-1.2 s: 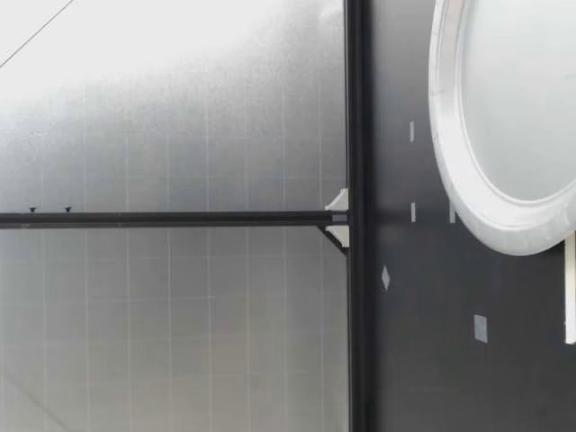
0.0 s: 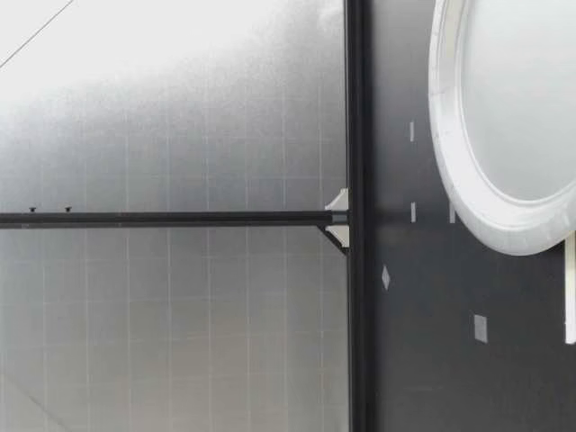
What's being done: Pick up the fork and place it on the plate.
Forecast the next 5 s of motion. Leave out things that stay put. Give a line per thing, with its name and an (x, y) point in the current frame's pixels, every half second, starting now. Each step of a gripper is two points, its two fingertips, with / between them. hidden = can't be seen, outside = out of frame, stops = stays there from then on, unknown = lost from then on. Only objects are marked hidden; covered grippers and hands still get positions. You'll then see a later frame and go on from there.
white plastic fork: hidden hidden hidden hidden hidden hidden (111, 261) (108, 203) (122, 181) (135, 175) (137, 163)
robot's left gripper: outside outside outside outside outside outside (173, 236)/(167, 234) (116, 161)/(109, 162) (135, 169)/(128, 170) (144, 164)/(138, 164) (143, 161)/(136, 162)
robot's right gripper: outside outside outside outside outside outside outside (174, 80)/(83, 80) (187, 120)/(92, 119) (186, 136)/(87, 134) (170, 155)/(155, 156)

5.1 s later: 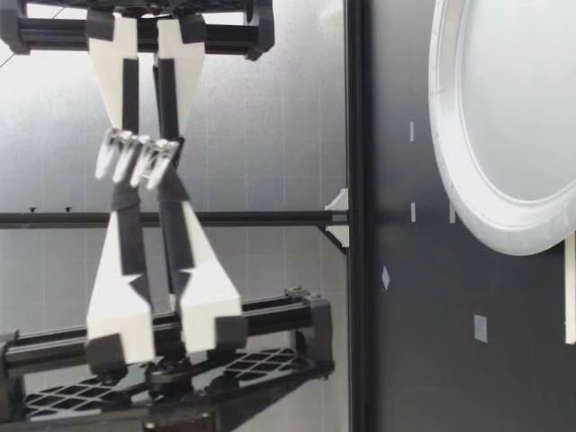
white plastic fork: (138, 160) (181, 203) (242, 151) (323, 17) hidden hidden (515, 3) (525, 6) (536, 13) stops
robot's left gripper: (147, 160)/(140, 161) (255, 152)/(80, 142) (266, 323)/(211, 334) (327, 392)/(314, 416) (233, 354)/(204, 424) (208, 351)/outside (231, 360)/outside (245, 373)/outside (245, 375)/outside (137, 309)/(86, 371) (47, 303)/(46, 304)
robot's right gripper: (169, 156)/(154, 156) (171, 155)/(156, 156) (300, 61)/(289, 68) outside outside outside outside outside outside outside outside

